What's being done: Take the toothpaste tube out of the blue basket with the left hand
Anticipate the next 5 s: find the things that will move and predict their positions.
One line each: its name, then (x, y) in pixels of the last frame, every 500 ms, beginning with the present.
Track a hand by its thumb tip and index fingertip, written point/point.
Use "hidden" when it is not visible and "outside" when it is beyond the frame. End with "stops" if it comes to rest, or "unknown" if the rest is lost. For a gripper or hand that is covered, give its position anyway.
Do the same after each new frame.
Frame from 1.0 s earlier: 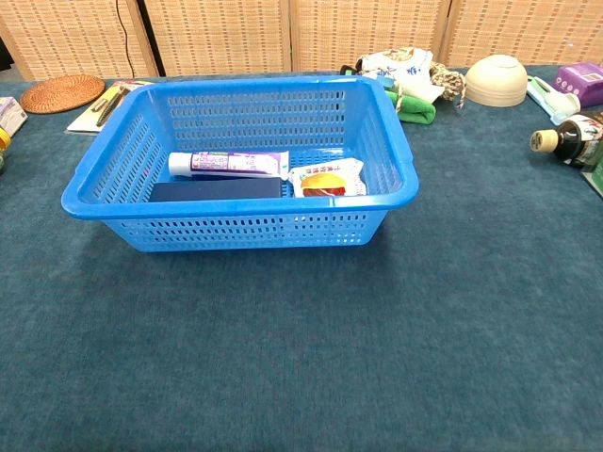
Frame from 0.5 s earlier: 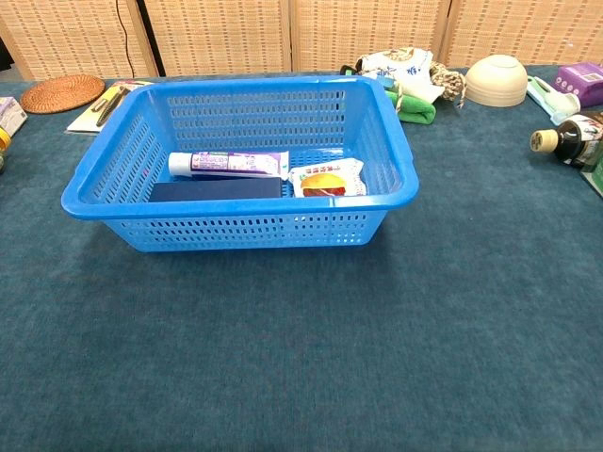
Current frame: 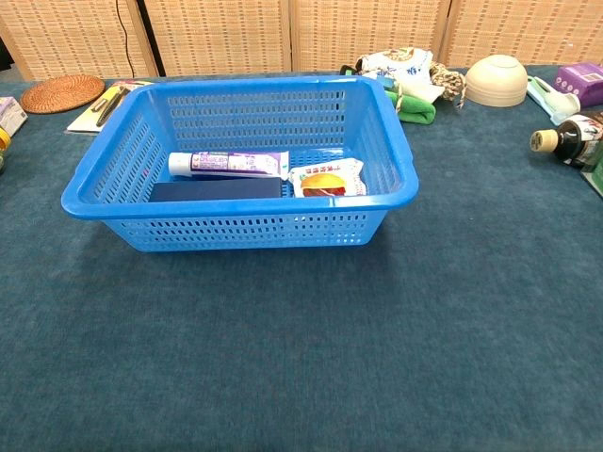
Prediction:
dark blue box: (216, 202) (216, 202) (216, 202) (216, 202) (216, 202) (216, 202) (216, 202) (216, 202) (215, 207) (214, 213) (215, 215)
left robot hand: outside outside (155, 125)/(228, 20) (189, 130)/(242, 52) (208, 153)/(246, 100) (219, 178)/(249, 136) (223, 180)/(237, 151) (224, 180)/(235, 155) (222, 185)/(235, 163) (217, 193)/(231, 172) (217, 194)/(229, 172)

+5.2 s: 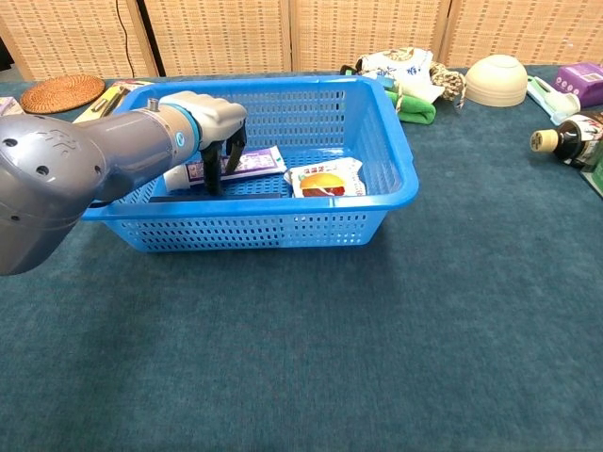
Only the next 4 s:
purple and white toothpaste tube: (225, 169) (222, 161) (229, 123) (202, 38) (117, 53) (98, 114) (104, 149) stops
left robot hand: (217, 194)/(228, 172) (219, 177)/(222, 163) (227, 138)/(224, 121) (201, 53)/(194, 32) (118, 61)/(108, 42) (98, 118)/(94, 102) (93, 145)/(106, 118) outside outside

